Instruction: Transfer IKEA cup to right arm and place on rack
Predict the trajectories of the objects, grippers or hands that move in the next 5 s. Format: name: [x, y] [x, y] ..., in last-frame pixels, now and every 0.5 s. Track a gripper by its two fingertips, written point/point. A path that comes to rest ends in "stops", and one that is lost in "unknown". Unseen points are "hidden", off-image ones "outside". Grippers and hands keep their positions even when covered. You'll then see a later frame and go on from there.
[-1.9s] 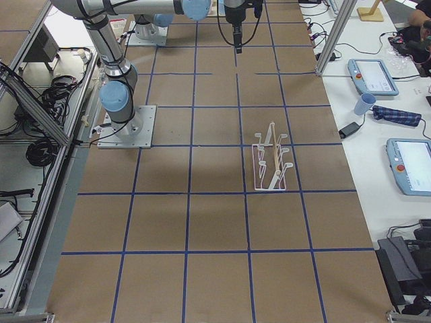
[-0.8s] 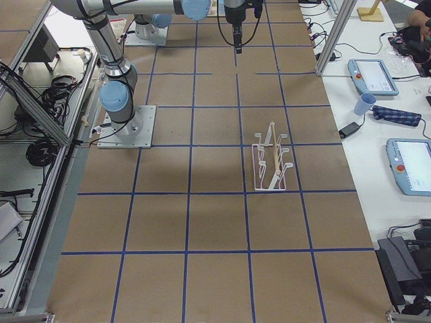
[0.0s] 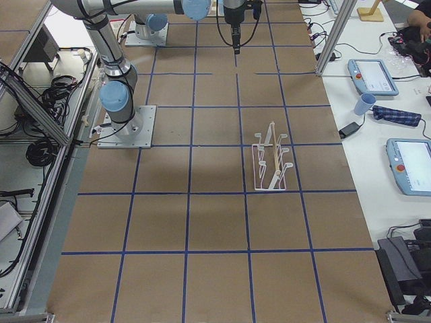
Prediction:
robot's left gripper: outside outside outside outside [237, 4]/[237, 3] [237, 5]/[237, 5] [238, 7]/[238, 6] stops
robot's right gripper: [237, 40]/[237, 54] [230, 40]/[230, 55] [231, 38]/[229, 57] [229, 26]/[222, 47] [234, 15]/[223, 34] [237, 9]/[224, 26] [239, 5]/[222, 19] outside/[222, 10] outside/[225, 10] outside/[228, 13] outside/[228, 13]

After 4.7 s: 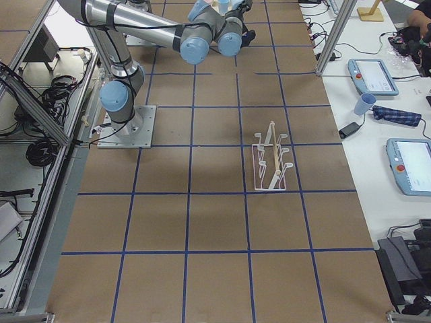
light blue cup: [238, 4] [238, 4] [238, 4] [238, 4] [238, 4] [237, 8] [235, 20] [234, 32] [234, 47] [239, 70] [244, 94]
robot's left gripper: [239, 8]/[239, 8] [239, 8]/[239, 7] [239, 8]/[239, 7] [239, 8]/[239, 7] [239, 8]/[240, 4] [239, 8]/[240, 0] [240, 6]/outside [240, 2]/outside outside outside [236, 1]/outside
robot's right gripper: [244, 1]/[228, 14] outside/[228, 12] outside/[230, 11] outside/[232, 10] outside/[232, 10] [243, 0]/[232, 10] [245, 3]/[234, 13] [243, 14]/[234, 26] [237, 42]/[231, 55] [234, 68]/[232, 80] [244, 86]/[243, 97]

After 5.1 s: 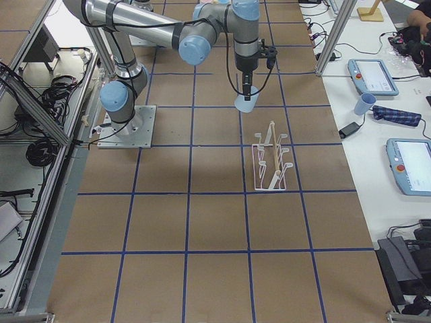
light blue cup: [246, 100] [251, 110] [256, 120] [258, 128] [257, 133] [257, 139] stops
robot's right gripper: [249, 90]/[248, 100] [259, 105]/[258, 115] [259, 113]/[258, 124] [258, 117]/[258, 128] [260, 121]/[260, 132] [262, 124]/[261, 137] [258, 117]/[256, 133] [243, 98]/[242, 114] [242, 75]/[242, 91] [242, 46]/[242, 60] [236, 36]/[237, 49]

